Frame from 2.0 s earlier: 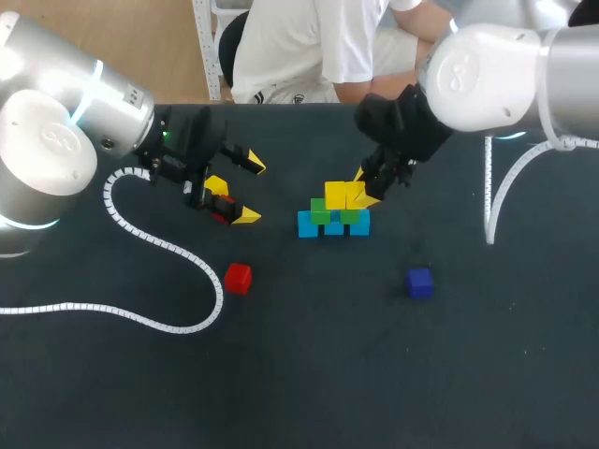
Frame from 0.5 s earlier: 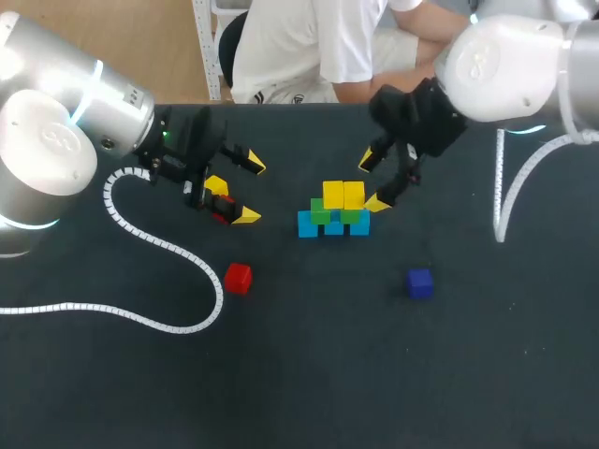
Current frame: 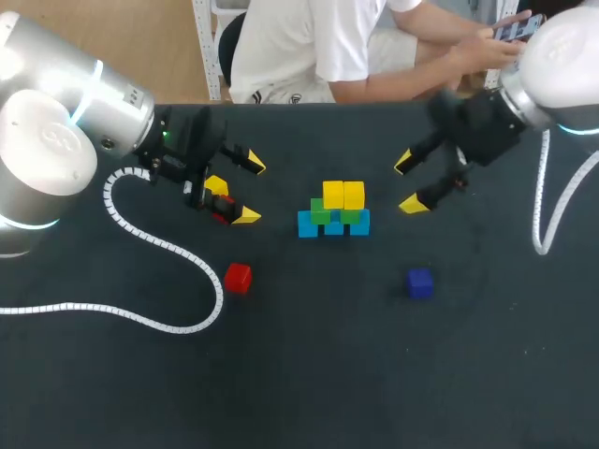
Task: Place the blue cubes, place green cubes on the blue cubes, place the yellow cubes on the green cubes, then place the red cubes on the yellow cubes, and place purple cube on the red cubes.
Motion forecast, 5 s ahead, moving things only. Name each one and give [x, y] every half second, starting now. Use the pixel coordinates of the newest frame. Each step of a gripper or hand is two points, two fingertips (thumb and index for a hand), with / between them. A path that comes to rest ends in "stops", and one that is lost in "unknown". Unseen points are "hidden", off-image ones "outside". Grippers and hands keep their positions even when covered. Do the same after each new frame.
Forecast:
robot's left gripper: [261, 171]/[256, 216] [261, 171]/[256, 216] [259, 172]/[255, 216] [225, 162]/[224, 205] [204, 161]/[205, 202] [186, 168]/[185, 209] [185, 170]/[184, 211] [185, 156]/[173, 198] [212, 150]/[186, 187] [223, 163]/[194, 194] [222, 164]/[195, 192]
robot's right gripper: [404, 208]/[400, 172] [415, 205]/[411, 167] stops

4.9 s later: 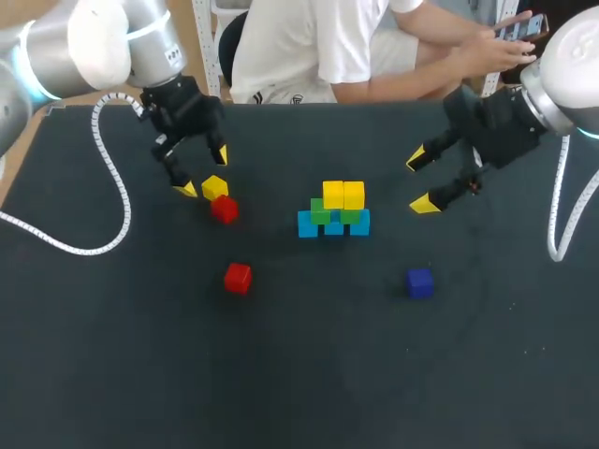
yellow cube: [215, 189] [215, 189] [215, 189] [218, 188] [219, 187] [219, 187] [219, 187] [219, 187] [209, 182] [208, 190] [192, 221]
hand on the left: [519, 41]/[534, 46] [519, 42]/[534, 46] [519, 42]/[534, 46] [519, 42]/[534, 46] [519, 42]/[534, 46] [518, 42]/[534, 47] [518, 42]/[534, 47] [518, 42]/[534, 47] [518, 42]/[534, 47] [511, 36]/[534, 47] [508, 36]/[533, 47]
robot's left gripper: [222, 164]/[194, 193] [214, 165]/[189, 191] [221, 170]/[193, 198] [216, 176]/[205, 188] [206, 180]/[199, 186] [231, 169]/[201, 194] [236, 170]/[204, 195] [229, 183]/[216, 192] [219, 176]/[210, 185] [216, 179]/[210, 188] [199, 215]/[196, 222]

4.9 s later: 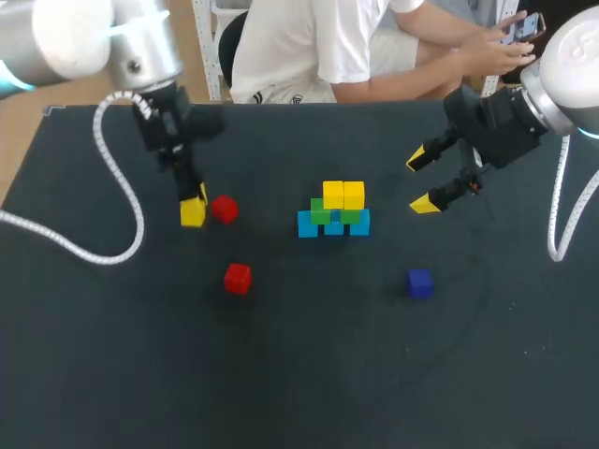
yellow cube: [193, 213] [186, 251] [182, 257] [181, 257] [180, 257] [179, 256] [179, 256] [179, 256] [179, 255] [185, 251] [198, 233]
hand on the left: [506, 35]/[533, 47] [515, 43]/[533, 47] [516, 43]/[533, 47] [514, 40]/[532, 47] [513, 36]/[531, 48] [511, 34]/[531, 49] [506, 34]/[531, 49] [506, 32]/[531, 49] [504, 34]/[531, 50] [500, 36]/[532, 50] [499, 36]/[533, 50]
robot's left gripper: [201, 203]/[197, 211] [192, 242]/[192, 252] [185, 248]/[187, 263] [176, 222]/[181, 269] [165, 217]/[166, 262] [172, 227]/[177, 271] [168, 228]/[173, 272] [170, 225]/[173, 267] [173, 232]/[175, 261] [181, 241]/[181, 255] [191, 225]/[191, 240]

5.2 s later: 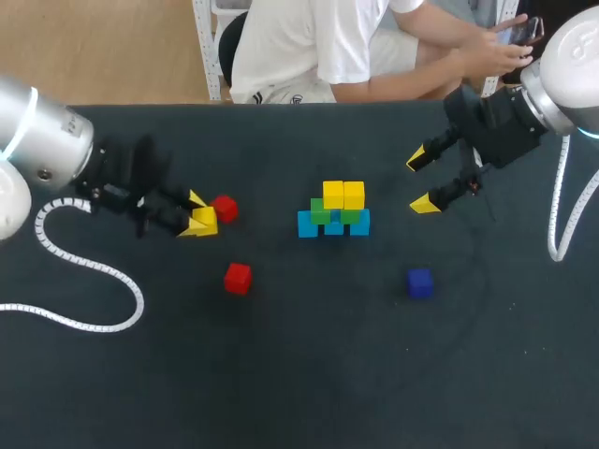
yellow cube: [205, 222] [220, 205] [231, 192] [233, 190] [234, 187] [234, 189] [249, 200] [262, 213] [267, 213] [284, 210] [302, 211]
hand on the left: [499, 36]/[533, 50] [513, 43]/[533, 46] stops
robot's left gripper: [201, 212]/[201, 228] [220, 194]/[217, 210] [231, 181]/[226, 198] [234, 177]/[228, 193] [234, 177]/[228, 192] [234, 179]/[228, 194] [248, 190]/[245, 204] [263, 203]/[260, 218] [263, 203]/[260, 219] [281, 208]/[279, 223] [295, 197]/[296, 214]

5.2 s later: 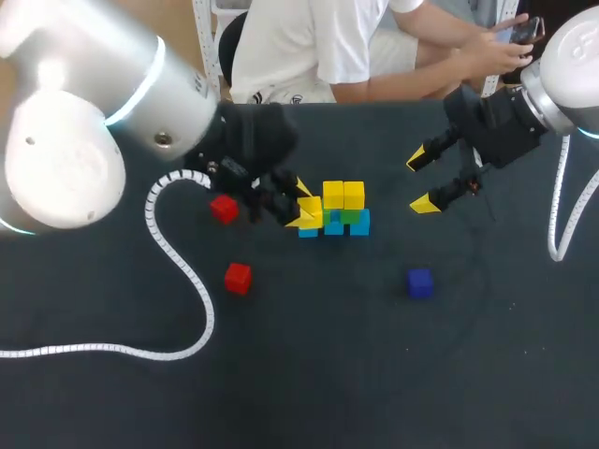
yellow cube: [310, 212] [312, 209] [316, 209] [317, 208] [318, 206] [318, 203] [320, 205] [321, 206] [321, 207] [302, 225] [290, 240]
robot's left gripper: [306, 202]/[307, 219] [309, 199]/[310, 215] [313, 200]/[314, 215] [314, 199]/[315, 214] [312, 193]/[313, 208] [315, 193]/[315, 208] [317, 195]/[317, 209] [317, 197]/[318, 211] [317, 198]/[318, 212] [317, 194]/[319, 217] [311, 187]/[315, 228]

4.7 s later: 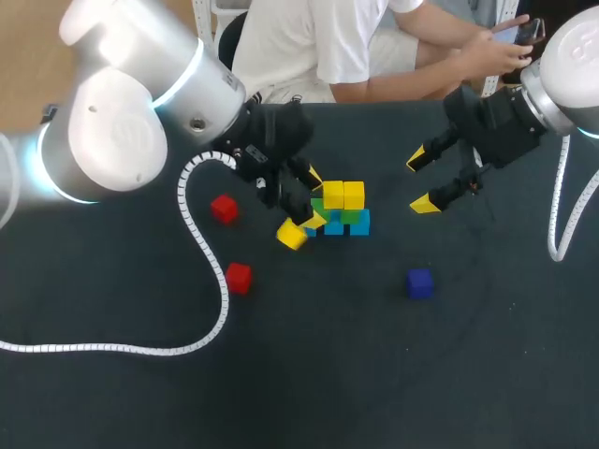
yellow cube: [292, 234] [289, 244] [289, 244] [289, 244] [289, 244] [289, 244] [289, 244] [289, 244] [291, 246] [293, 250] [293, 252]
robot's left gripper: [316, 187]/[319, 222] [295, 194]/[301, 235] [286, 226]/[286, 264] [287, 234]/[283, 272] [291, 235]/[287, 274] [292, 227]/[289, 267] [288, 223]/[285, 264] [288, 225]/[285, 262] [287, 230]/[285, 268] [292, 236]/[290, 273] [290, 244]/[293, 280]

